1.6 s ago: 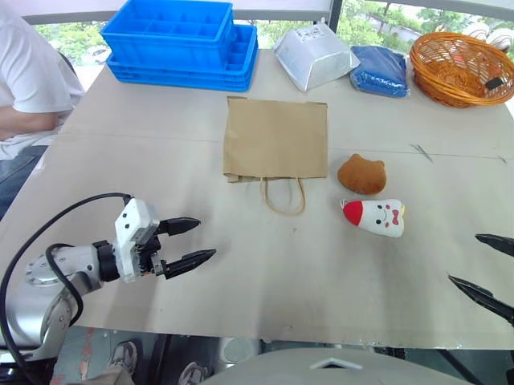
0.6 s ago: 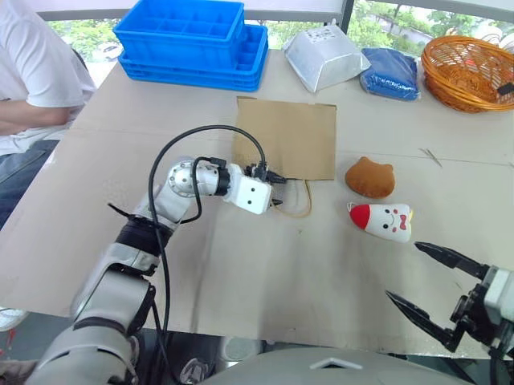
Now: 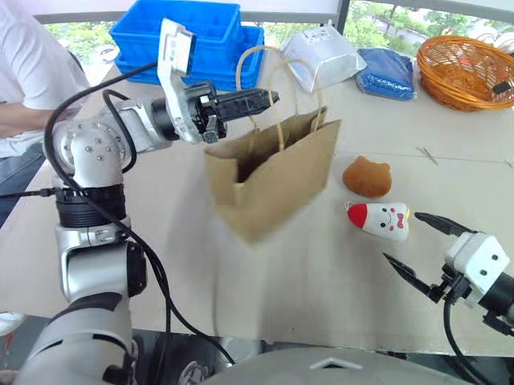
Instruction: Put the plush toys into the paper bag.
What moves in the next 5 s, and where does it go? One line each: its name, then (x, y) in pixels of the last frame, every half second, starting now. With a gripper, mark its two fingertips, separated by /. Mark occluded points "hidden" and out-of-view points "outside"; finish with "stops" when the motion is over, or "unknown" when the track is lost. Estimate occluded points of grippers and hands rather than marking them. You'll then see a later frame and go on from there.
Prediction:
brown paper bag: (270, 171) (256, 173) (243, 175) (231, 177) (226, 178) (234, 181) (227, 183) (221, 182) (222, 183) (219, 180) (215, 178)
white and red plush toy: (380, 221) (362, 188) (345, 155) (324, 137) (290, 173) (267, 167) hidden hidden hidden hidden hidden
brown plush toy: (368, 176) (368, 176) (368, 176) (368, 176) (368, 176) (368, 176) hidden (368, 176) (351, 118) (313, 112) (278, 159)
left gripper: (278, 95)/(279, 98) (283, 111)/(284, 114) (289, 127)/(290, 130) (291, 139)/(292, 142) (286, 135)/(286, 138) (297, 136)/(298, 138) (287, 150)/(288, 152) (283, 154)/(283, 155) (283, 150)/(283, 152) (269, 134)/(269, 137) (257, 120)/(258, 122)
right gripper: (414, 213)/(382, 253) (390, 181)/(364, 211) (366, 149)/(346, 168) (337, 131)/(324, 144) (293, 168)/(293, 181) (277, 161)/(274, 176) (302, 149)/(294, 190) (365, 141)/(351, 161) (355, 111)/(350, 117) (317, 106)/(313, 110) (282, 152)/(278, 161)

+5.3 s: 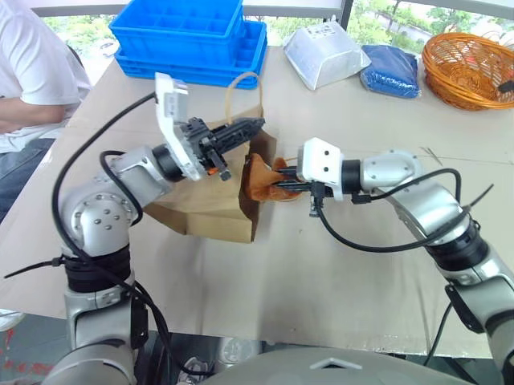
brown paper bag: (214, 180) (229, 180) (223, 179) (221, 179) (238, 171) (307, 142) (308, 160) (317, 180) (320, 184) (318, 184) (315, 183)
brown plush toy: (271, 179) hidden (239, 195) (240, 195) (254, 189) (302, 166) hidden (289, 192) stops
left gripper: (263, 120)/(264, 122) (284, 128)/(285, 130) (273, 134)/(274, 136) (270, 138)/(271, 140) (270, 130)/(271, 132) (264, 97)/(265, 102) (267, 114)/(270, 128) (253, 128)/(256, 148) (257, 165)/(260, 197) (263, 188)/(262, 228) (260, 188)/(266, 223)
right gripper: (275, 170)/(271, 184) (256, 166)/(254, 176) (289, 146)/(280, 172) (302, 155)/(287, 174) (298, 154)/(294, 158) (315, 96)/(310, 104) (333, 131)/(319, 155) (350, 175)/(337, 202) (313, 214)/(311, 224) (285, 209)/(284, 215) (303, 206)/(297, 219)

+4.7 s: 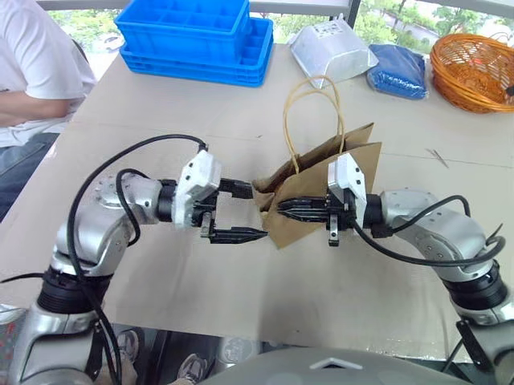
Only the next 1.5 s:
brown paper bag: (316, 184) (313, 182) (310, 180) (304, 176)
brown plush toy: (288, 194) (286, 188) (285, 181) (289, 174)
left gripper: (263, 192)/(269, 233) (258, 185)/(264, 217) (254, 179)/(259, 200) (251, 172)/(259, 188)
right gripper: (277, 205)/(276, 210) (321, 207)/(311, 224) (364, 209)/(345, 239) (404, 209)/(377, 249)

